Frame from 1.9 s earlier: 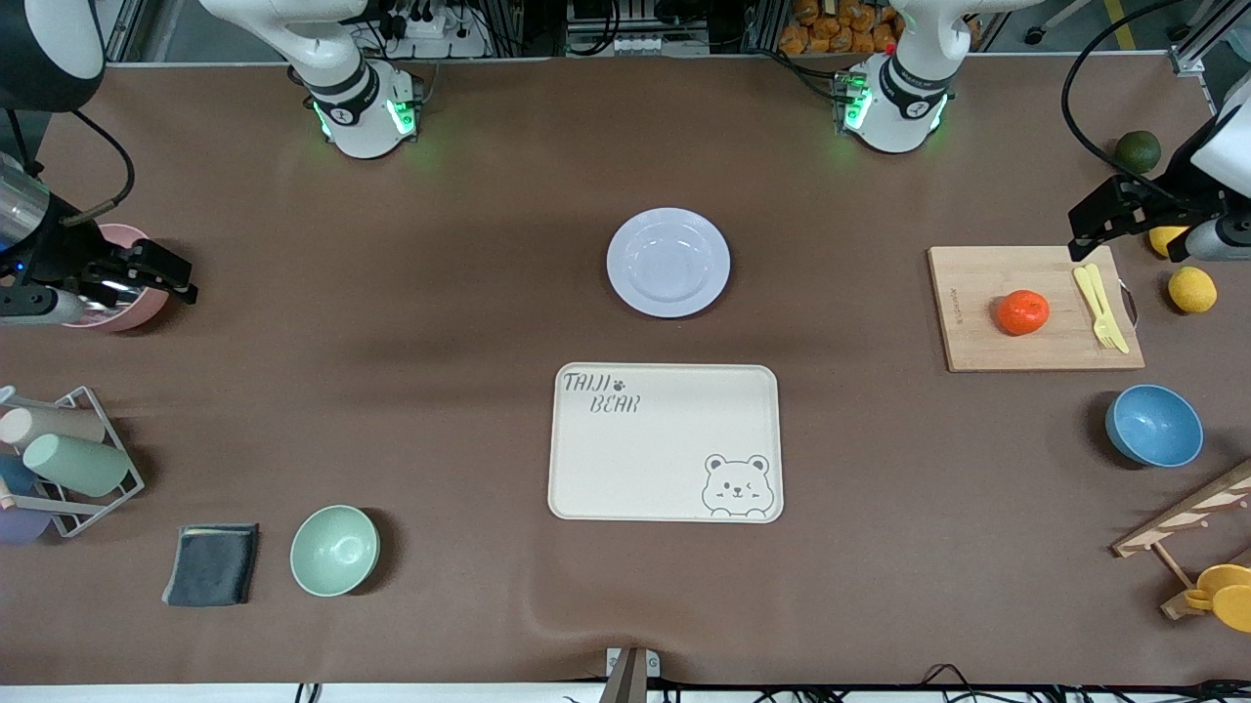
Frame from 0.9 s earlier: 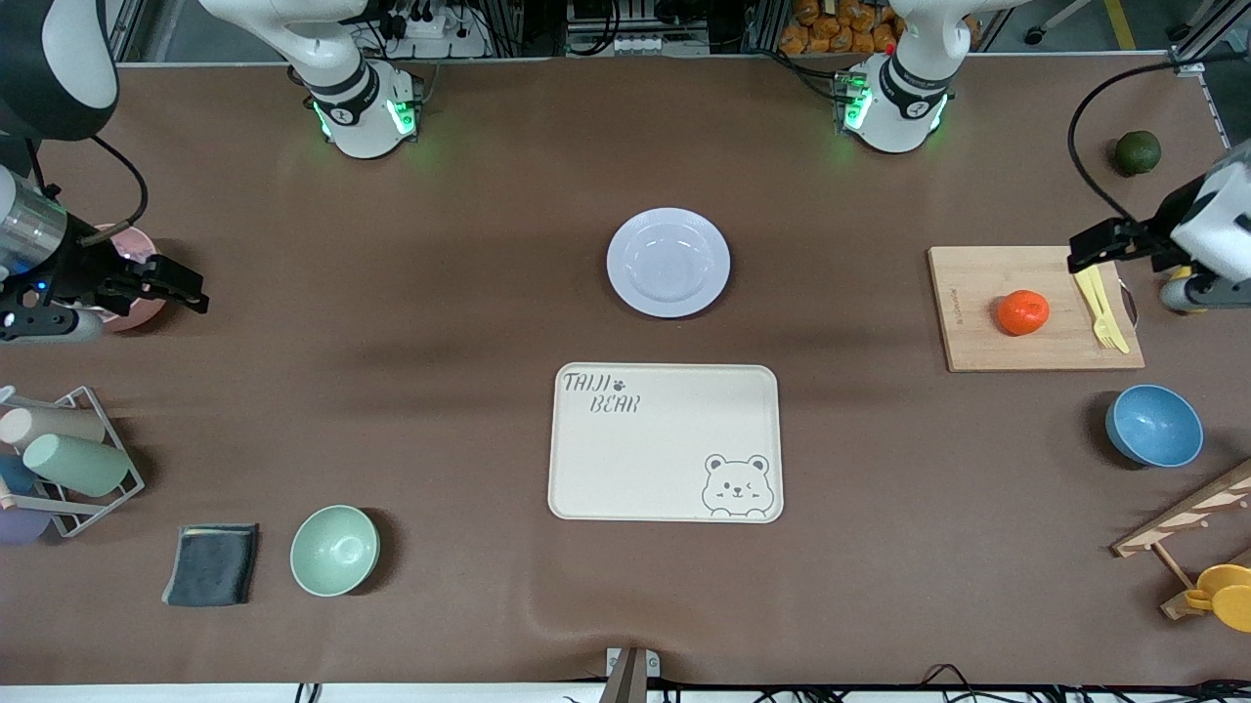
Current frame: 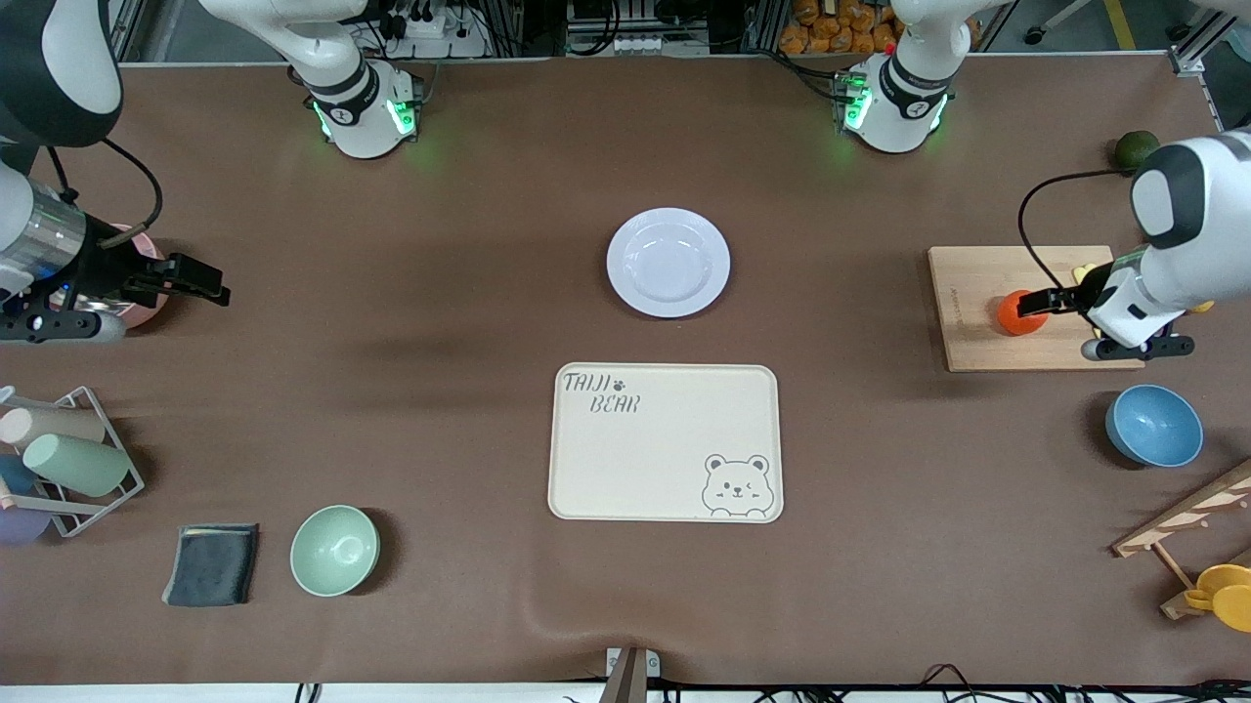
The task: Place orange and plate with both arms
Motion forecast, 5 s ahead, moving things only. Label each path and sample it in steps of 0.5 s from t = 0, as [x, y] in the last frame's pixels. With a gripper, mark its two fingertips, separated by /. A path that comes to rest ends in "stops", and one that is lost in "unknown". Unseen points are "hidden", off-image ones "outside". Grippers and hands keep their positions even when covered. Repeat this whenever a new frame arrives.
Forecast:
orange fruit: [1022, 312] [1021, 312] [1020, 312] [1019, 312] [1017, 312] [1016, 312] [995, 321] [914, 314] [763, 278] [690, 254] [668, 262]
robot's left gripper: [1022, 312]/[1078, 308] [1005, 319]/[1057, 316] [1013, 316]/[1065, 314] [1008, 316]/[1059, 315] [999, 320]/[1049, 319] [1000, 322]/[1036, 321] [992, 330]/[1030, 331] [908, 334]/[947, 326] [755, 301]/[790, 284] [680, 272]/[711, 253] [655, 279]/[685, 262]
robot's right gripper: [158, 300]/[224, 298] [200, 302]/[258, 302] [238, 299]/[290, 299] [291, 294]/[334, 294] [317, 292]/[356, 292] [336, 292]/[372, 295] [346, 288]/[376, 293] [364, 284]/[388, 289] [396, 285]/[415, 289] [435, 281]/[455, 280] [469, 277]/[488, 271]

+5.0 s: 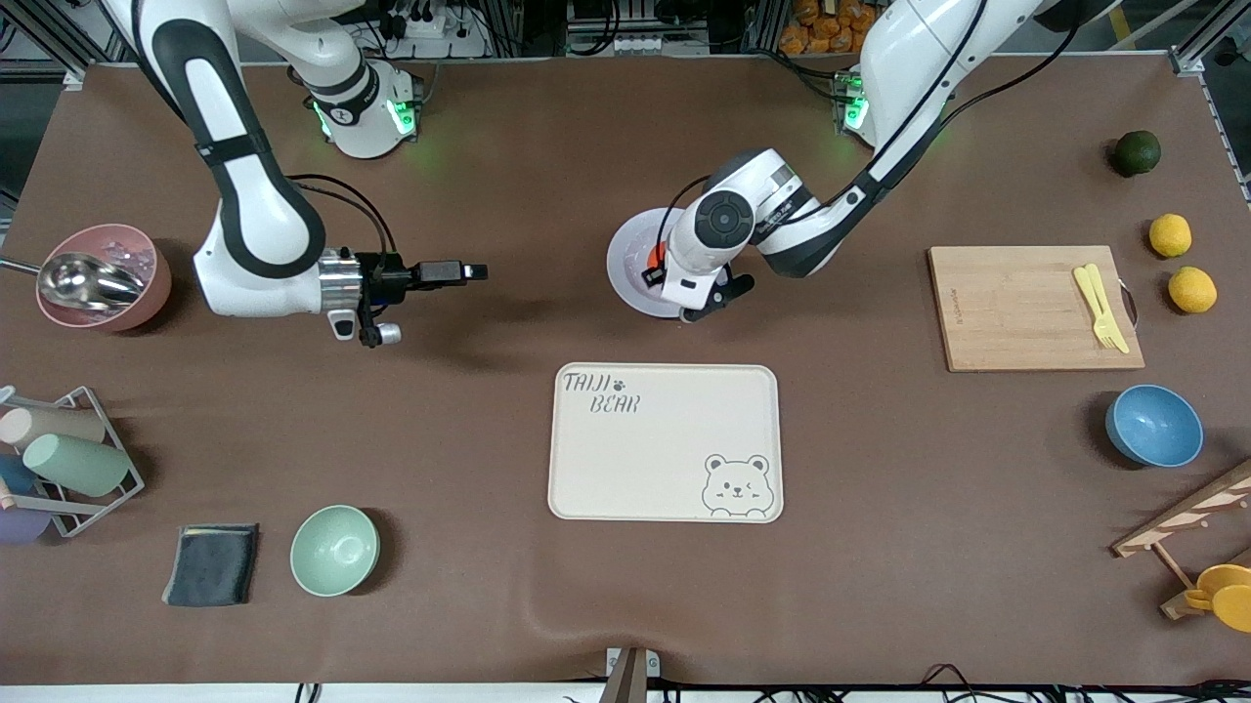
robot's left gripper: [656, 278]/[686, 261] [647, 288]/[687, 264] [674, 324]/[718, 297] [808, 333]/[869, 306] [922, 311]/[997, 297] [1071, 287]/[1151, 279] [1095, 271]/[1176, 261] [1091, 271]/[1172, 261] [1085, 267]/[1166, 258] stops
robot's right gripper: [467, 277]/[486, 271] [489, 271]/[508, 263] [516, 266]/[532, 258] [553, 268]/[569, 260] [582, 265]/[594, 258] [597, 260]/[608, 254] [602, 264]/[613, 258] [610, 261]/[621, 256] [618, 259]/[625, 255] [623, 257]/[625, 256] [630, 260]/[631, 259]

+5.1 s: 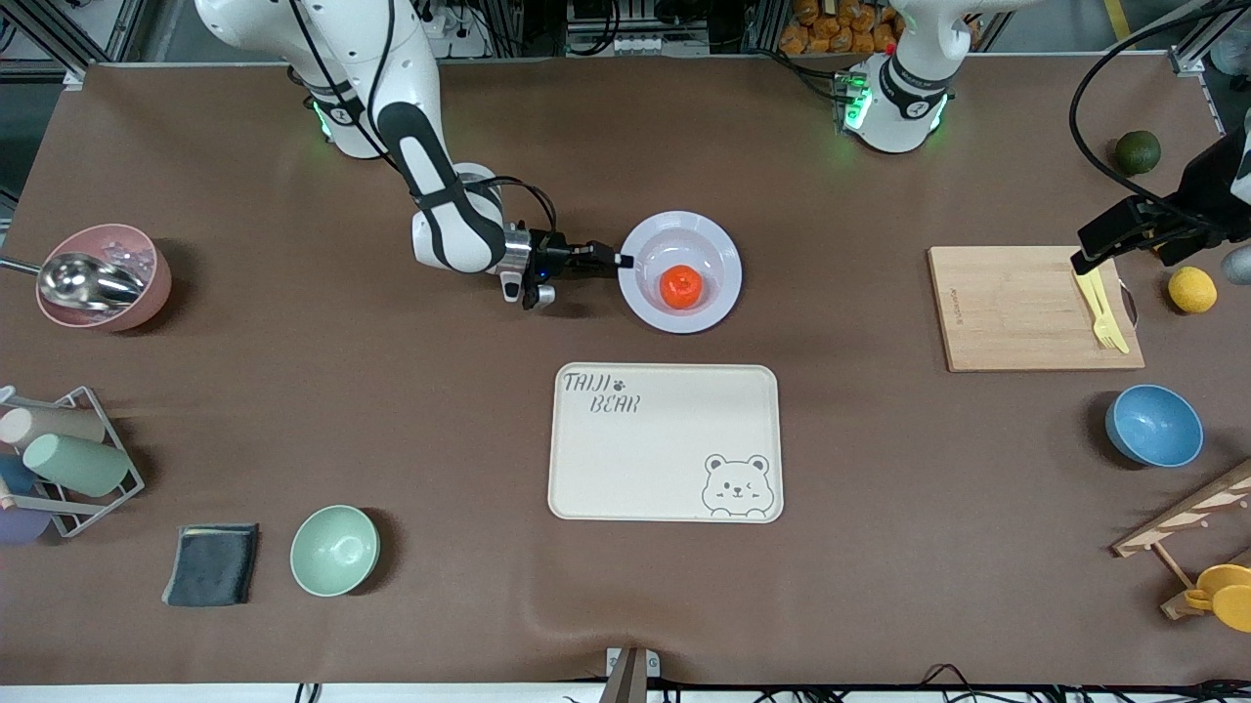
orange fruit: [680, 287] [694, 291] [692, 317] [678, 371] [660, 432] [657, 447] stops
white round plate: [680, 271] [694, 275] [694, 300] [681, 354] [664, 414] [661, 430] stops
robot's right gripper: [632, 262]/[633, 261] [647, 261]/[648, 260] [649, 273]/[650, 273] [625, 335]/[626, 334] [617, 390]/[618, 390] [617, 401]/[617, 401] [619, 398]/[621, 399] [612, 393]/[622, 399] [607, 389]/[620, 396] [602, 383]/[618, 393] [580, 372]/[602, 387]

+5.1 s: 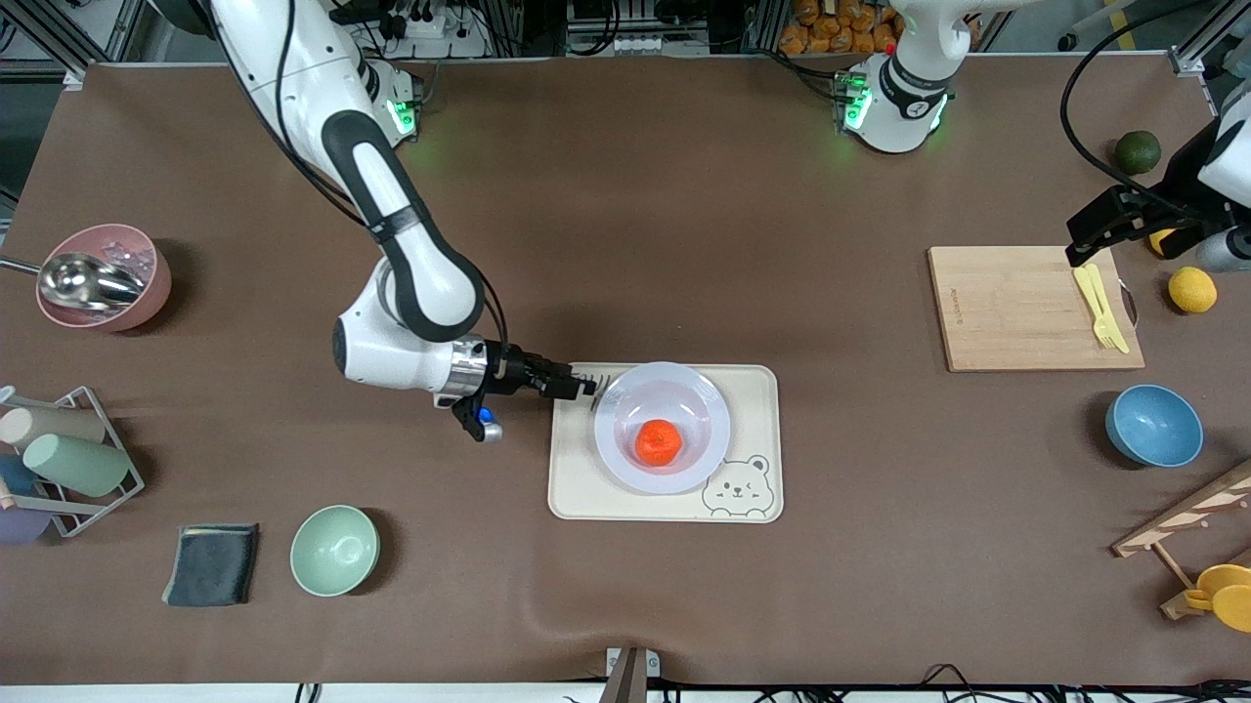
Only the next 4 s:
robot's right gripper: [570, 372]/[592, 387] [481, 349]/[516, 368] [371, 319]/[407, 338] [259, 297]/[302, 315] [193, 254]/[246, 266] [146, 234]/[205, 244] [131, 247]/[192, 257] [105, 261]/[174, 272] [99, 263]/[175, 273]

